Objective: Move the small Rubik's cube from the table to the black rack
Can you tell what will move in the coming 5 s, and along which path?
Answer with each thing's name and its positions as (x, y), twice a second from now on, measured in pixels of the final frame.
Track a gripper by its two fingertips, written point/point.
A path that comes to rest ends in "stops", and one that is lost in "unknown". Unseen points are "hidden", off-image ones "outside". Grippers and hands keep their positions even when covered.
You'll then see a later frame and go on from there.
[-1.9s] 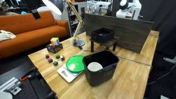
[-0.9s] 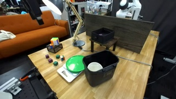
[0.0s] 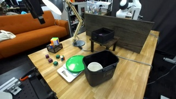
gripper: (43, 23)/(36, 18) (47, 32)/(39, 27) (51, 39)/(43, 34) (51, 38)/(43, 34) (54, 40)/(47, 36) (57, 49)/(51, 43) (57, 50)/(51, 44) (57, 51)/(51, 46) (62, 57)/(55, 51) (63, 58)/(57, 52) (63, 59)/(57, 53)

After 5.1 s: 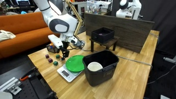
small Rubik's cube: (62, 58) (62, 58) (62, 58) (56, 59) (52, 54) (50, 47) (49, 41) (47, 38) (45, 36) stops
gripper: (63, 59)/(58, 54) (62, 60)/(59, 56) (61, 60)/(60, 57) (55, 61)/(53, 59) (50, 56)/(49, 54) (50, 49)/(48, 48) (48, 40)/(46, 39) (47, 40)/(45, 38) (46, 39)/(44, 38) (45, 34)/(43, 33) (46, 36)/(44, 35)

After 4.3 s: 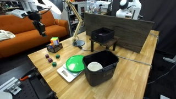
small Rubik's cube: (44, 35) (45, 35) (46, 35) (46, 35) (42, 36) (41, 38) (44, 41) (47, 42) (49, 43) (49, 43) (50, 43)
gripper: (44, 36)/(42, 35) (46, 35)/(44, 34) (46, 36)/(44, 35) (46, 36)/(44, 35) (41, 36)/(39, 35) (40, 38)/(39, 37) (44, 42)/(42, 41) (46, 43)/(45, 42) (48, 44)/(47, 43) (49, 44)/(47, 42) (49, 43)/(46, 39)

